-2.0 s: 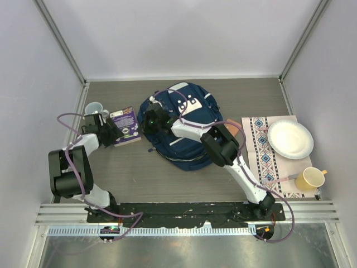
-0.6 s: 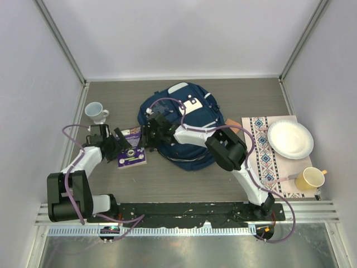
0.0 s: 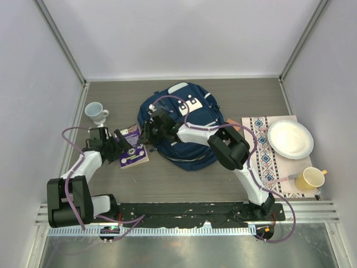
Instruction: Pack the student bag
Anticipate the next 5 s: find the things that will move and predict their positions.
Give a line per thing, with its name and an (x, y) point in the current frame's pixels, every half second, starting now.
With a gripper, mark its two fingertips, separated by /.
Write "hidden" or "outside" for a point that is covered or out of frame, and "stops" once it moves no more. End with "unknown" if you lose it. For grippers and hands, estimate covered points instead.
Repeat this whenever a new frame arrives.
purple paperback book: (132, 146) (133, 147) (136, 145) (139, 136) (140, 137) (138, 136) (136, 127) (141, 115) (145, 112) (147, 113) (169, 111)
robot's left gripper: (120, 156)/(132, 147) (122, 156)/(133, 146) (109, 146)/(124, 135) (111, 137)/(125, 127) (127, 129)/(136, 123) (133, 124)/(134, 122) (126, 116)/(128, 114) (136, 103)/(137, 101) (136, 102)/(137, 101) (140, 102)/(140, 101) (141, 110)/(147, 103)
robot's right gripper: (137, 144)/(142, 145) (138, 144)/(139, 144) (141, 148)/(143, 149) (147, 135)/(148, 136) (148, 136)/(148, 137) (152, 132)/(155, 135) (166, 131)/(173, 134) (157, 137)/(161, 144) (156, 129)/(158, 137) (154, 121)/(155, 128) (167, 121)/(169, 122)

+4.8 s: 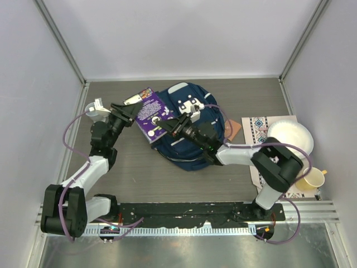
purple paperback book: (150, 115) (213, 105) (258, 109) (255, 112) (254, 114) (243, 122) (215, 133) (202, 130) hidden hidden hidden
navy blue backpack: (182, 126) (182, 126) (182, 126) (182, 126) (181, 125) (175, 121) (174, 119) (177, 122) (178, 123) stops
robot's left gripper: (140, 106)/(142, 102) (163, 114)/(177, 113) (203, 137)/(216, 145) (208, 146)/(216, 152) (207, 146)/(207, 146) (186, 114)/(186, 114) (190, 113)/(190, 113) (197, 114)/(197, 114) (198, 116)/(198, 116) (197, 114)/(197, 114) (197, 117)/(197, 117)
robot's right gripper: (157, 122)/(158, 124) (216, 111)/(219, 114) (254, 118)/(257, 121) (253, 121)/(256, 124) (252, 122)/(255, 125) (244, 129)/(248, 132) (219, 138)/(220, 141) (209, 132)/(210, 135) (192, 129)/(194, 132) (181, 117)/(184, 121) (187, 127)/(192, 132)

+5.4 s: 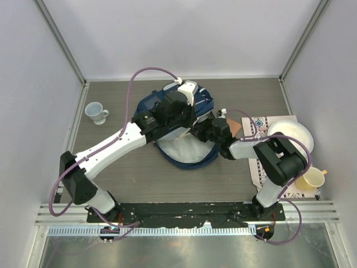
robot's left gripper: (197, 118)/(197, 118) (194, 123)/(194, 123) (197, 130)/(197, 130) (200, 136)/(200, 136) (201, 142)/(201, 142) (203, 150)/(204, 150) (189, 143)/(206, 150) (151, 147)/(170, 147) (133, 146)/(151, 139) (135, 139)/(148, 131) (144, 133)/(144, 132)
robot's right gripper: (188, 128)/(189, 129) (191, 125)/(196, 130) (211, 131)/(222, 136) (215, 138)/(226, 142) (222, 140)/(222, 141) (222, 142)/(222, 142) (224, 136)/(235, 142) (210, 137)/(221, 143) (207, 140)/(218, 146) (206, 140)/(217, 146) (203, 137)/(214, 143)

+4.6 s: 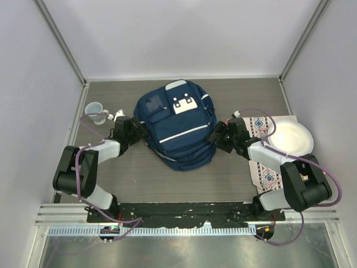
navy blue backpack: (177, 125) (171, 123) (166, 125) (164, 126) (163, 127) (162, 127) (164, 128) stops
robot's left gripper: (138, 137)/(147, 131) (143, 136)/(143, 135) (152, 152)/(152, 152) (150, 154)/(151, 154) (147, 151)/(148, 151) (146, 150)/(146, 150) (150, 153)/(150, 153) stops
robot's right gripper: (205, 139)/(216, 146) (203, 133)/(214, 139) (200, 116)/(210, 122) (207, 104)/(221, 109) (190, 137)/(209, 133) (185, 164)/(203, 158) (169, 177)/(182, 171) (156, 174)/(167, 168) (156, 164)/(164, 162) (161, 159)/(163, 158) (171, 161)/(172, 161)

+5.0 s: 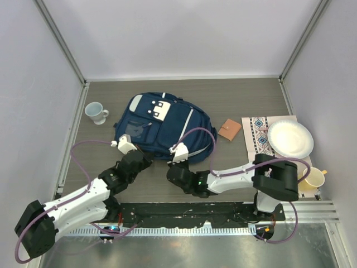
navy blue backpack: (165, 128) (164, 129) (163, 131) (163, 132) (163, 132) (161, 132) (157, 135) (161, 136) (174, 133) stops
robot's left gripper: (152, 153)/(153, 153) (149, 154)/(149, 154) (141, 159)/(154, 151) (157, 174)/(170, 166) (166, 165)/(174, 157) (170, 162)/(170, 162) (152, 163)/(152, 163) (158, 169)/(158, 169) (154, 155)/(155, 155) (144, 160)/(154, 152) (159, 173)/(169, 165)
robot's right gripper: (172, 161)/(173, 161) (188, 164)/(189, 163) (184, 169)/(185, 169) (184, 169)/(185, 168) (185, 170)/(186, 169) (187, 169)/(188, 169) (191, 167)/(192, 167) (194, 173)/(195, 172) (187, 180)/(188, 180) (182, 175)/(183, 174) (181, 175)/(182, 175)

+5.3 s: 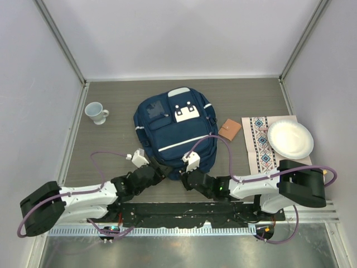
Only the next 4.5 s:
navy blue backpack: (176, 132) (172, 133) (167, 134) (168, 133) (169, 133) (169, 133) (168, 135) (165, 137) stops
robot's left gripper: (164, 172)/(172, 167) (162, 166)/(163, 166) (143, 165)/(143, 165) (140, 170)/(150, 161) (149, 168)/(156, 158) (161, 172)/(171, 163) (156, 166)/(156, 166) (136, 167)/(136, 167) (131, 167)/(147, 158) (144, 151)/(159, 142)
robot's right gripper: (180, 175)/(181, 175) (182, 174)/(183, 174) (192, 167)/(193, 167) (194, 167)/(195, 166) (193, 168)/(194, 168) (194, 167)/(195, 167) (193, 168)/(194, 167) (191, 167)/(192, 167) (196, 162)/(197, 161) (196, 162)/(197, 161)

